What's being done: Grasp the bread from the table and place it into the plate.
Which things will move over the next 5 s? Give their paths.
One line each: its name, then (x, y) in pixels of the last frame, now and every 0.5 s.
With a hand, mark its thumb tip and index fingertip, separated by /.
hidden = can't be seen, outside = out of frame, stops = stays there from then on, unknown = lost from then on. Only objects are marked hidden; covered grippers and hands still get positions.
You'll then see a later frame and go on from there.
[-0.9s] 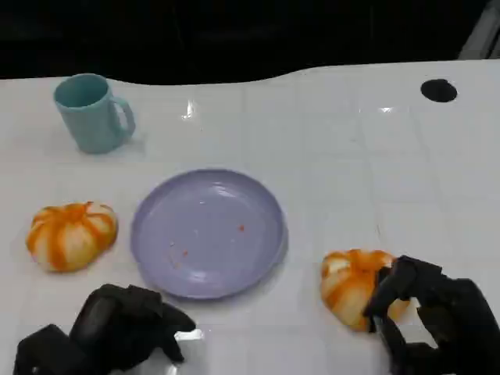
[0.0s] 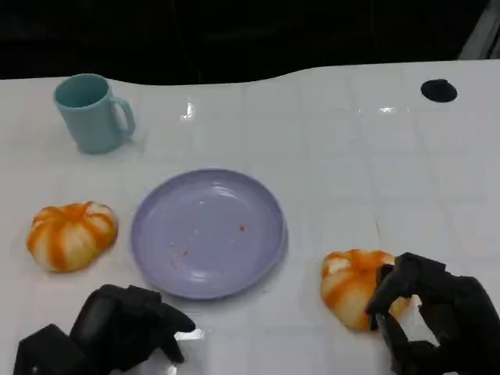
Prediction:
orange-striped bread roll: (366, 290) (366, 290) (366, 290) (366, 290) (365, 288) (360, 279) (350, 263) (310, 228) (256, 220) (241, 232) (226, 245)
right black robot hand: (378, 312)/(367, 312) (363, 319)/(335, 279) (375, 337)/(332, 241) (374, 337)/(329, 248) (371, 335)/(332, 262) (355, 313)/(330, 263) (343, 299)/(325, 247) (306, 265)/(290, 210) (259, 254)/(233, 200) (248, 256)/(220, 195) (238, 258)/(206, 189)

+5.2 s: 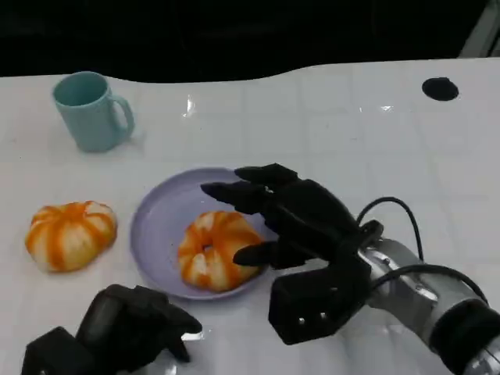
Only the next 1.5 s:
right black robot hand: (234, 259)/(201, 187) (277, 276)/(251, 227) (321, 293)/(301, 268) (365, 310)/(351, 309)

